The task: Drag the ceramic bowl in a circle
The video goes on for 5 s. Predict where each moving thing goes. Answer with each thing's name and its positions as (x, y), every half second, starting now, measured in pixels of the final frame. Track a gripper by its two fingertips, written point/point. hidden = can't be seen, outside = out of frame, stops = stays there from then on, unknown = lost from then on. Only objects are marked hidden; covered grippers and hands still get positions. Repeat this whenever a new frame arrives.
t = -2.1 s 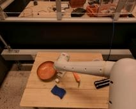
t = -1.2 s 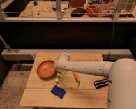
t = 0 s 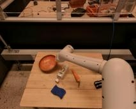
orange ceramic bowl: (48, 63) (52, 65) (49, 70) (42, 71) (47, 68) (51, 64) (51, 66) (45, 73) (43, 67) (45, 60) (47, 63)
robot's right gripper: (56, 61)/(55, 61) (62, 63)/(61, 63) (58, 69)/(57, 68) (49, 68)/(48, 68) (50, 63)/(50, 63) (59, 60)/(59, 60) (60, 65)/(59, 65) (54, 70)/(53, 70) (52, 64)/(51, 64) (53, 56)/(52, 56) (60, 59)/(59, 59)

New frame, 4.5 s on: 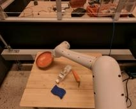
orange ceramic bowl: (45, 60) (47, 63) (49, 67) (44, 70) (39, 69) (45, 62) (49, 62) (49, 66) (46, 67) (43, 67) (44, 63)
robot's right gripper: (53, 56)/(52, 56) (60, 59)/(59, 59) (62, 64)/(61, 64) (52, 67)/(51, 67) (46, 65)/(46, 65) (52, 58)/(52, 58) (58, 58)/(57, 58) (58, 66)/(57, 66) (55, 71)/(54, 71) (51, 65)/(50, 65) (52, 59)/(51, 59)

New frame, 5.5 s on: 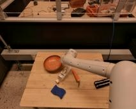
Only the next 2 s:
orange ceramic bowl: (53, 64) (57, 66) (49, 71) (41, 73) (42, 66)
robot's right gripper: (61, 61)/(60, 61) (66, 64)/(65, 64) (58, 68)/(57, 68) (50, 68)/(49, 69) (50, 62)/(49, 62)

